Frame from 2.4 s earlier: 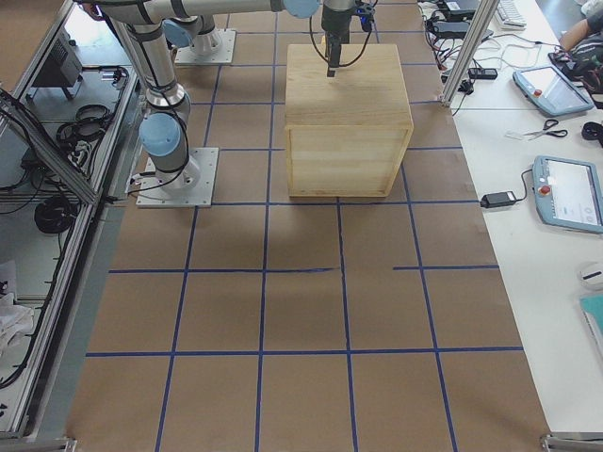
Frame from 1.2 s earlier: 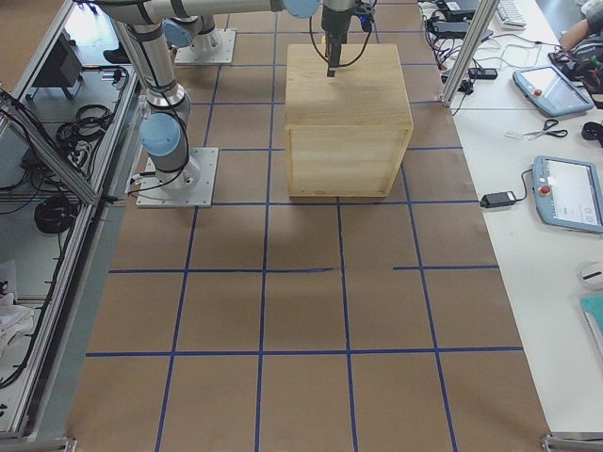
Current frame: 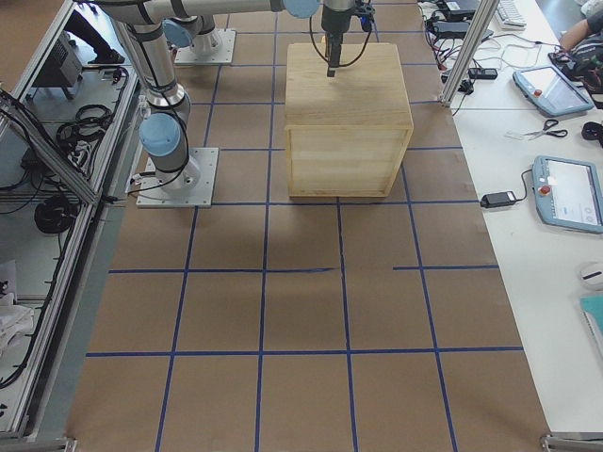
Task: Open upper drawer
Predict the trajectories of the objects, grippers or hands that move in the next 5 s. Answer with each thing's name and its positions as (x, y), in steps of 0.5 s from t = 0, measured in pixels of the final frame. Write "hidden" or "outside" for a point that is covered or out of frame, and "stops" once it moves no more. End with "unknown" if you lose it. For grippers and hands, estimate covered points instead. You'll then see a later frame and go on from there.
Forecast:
wooden upper drawer: (344, 89) (344, 85) (343, 81) (343, 77) (343, 74) (342, 72) stops

